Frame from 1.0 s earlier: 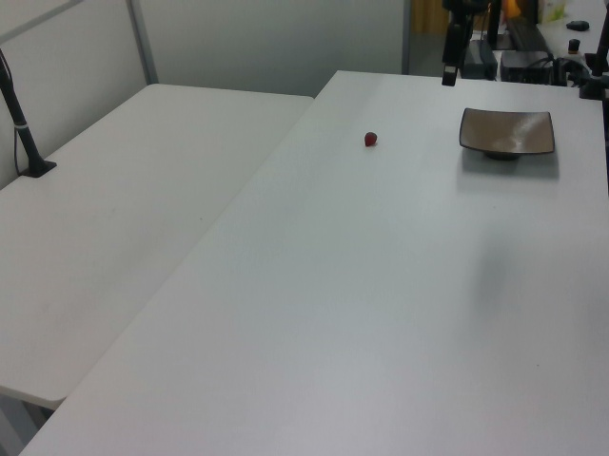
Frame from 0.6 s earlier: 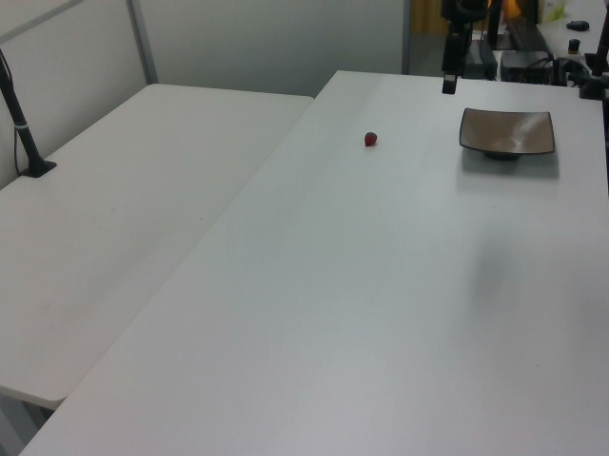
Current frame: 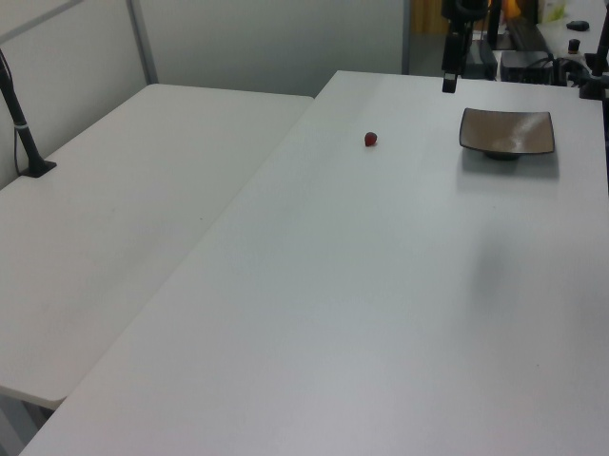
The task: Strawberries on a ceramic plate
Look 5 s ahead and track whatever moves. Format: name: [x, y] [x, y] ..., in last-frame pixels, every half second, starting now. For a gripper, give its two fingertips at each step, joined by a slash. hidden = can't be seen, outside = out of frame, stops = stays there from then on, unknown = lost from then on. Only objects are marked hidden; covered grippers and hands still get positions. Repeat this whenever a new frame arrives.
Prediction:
red strawberry: [370, 140] [370, 140] [370, 140] [370, 140] [370, 140] [370, 140] [370, 140] [370, 140] [370, 136] [370, 121] [380, 99]
gripper: [458, 75]/[449, 92] [444, 67]/[431, 83] [406, 66]/[389, 81] [380, 83]/[361, 98] [374, 107]/[354, 122] [372, 126]/[353, 141] [376, 131]/[357, 147] [379, 133]/[361, 149] [372, 137]/[365, 144] [370, 121]/[362, 128] [383, 97]/[375, 104]

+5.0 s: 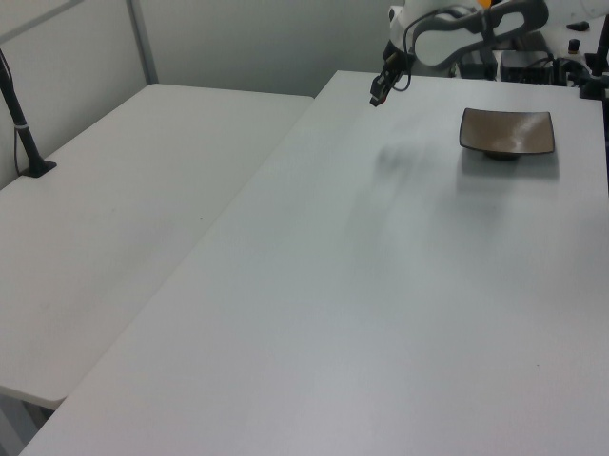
red strawberry: [379, 99] [422, 92] [470, 102] [496, 115] [506, 123] [503, 132] [510, 140] stops
gripper: [382, 98]/[375, 104] [419, 90]/[415, 97] [470, 103]/[468, 110] [498, 116]/[498, 122] [506, 124]/[508, 131] [502, 131]/[503, 139] [499, 121]/[501, 139] [485, 74]/[482, 92] [493, 34]/[487, 44] [468, 55]/[459, 68] [450, 77]/[443, 94]

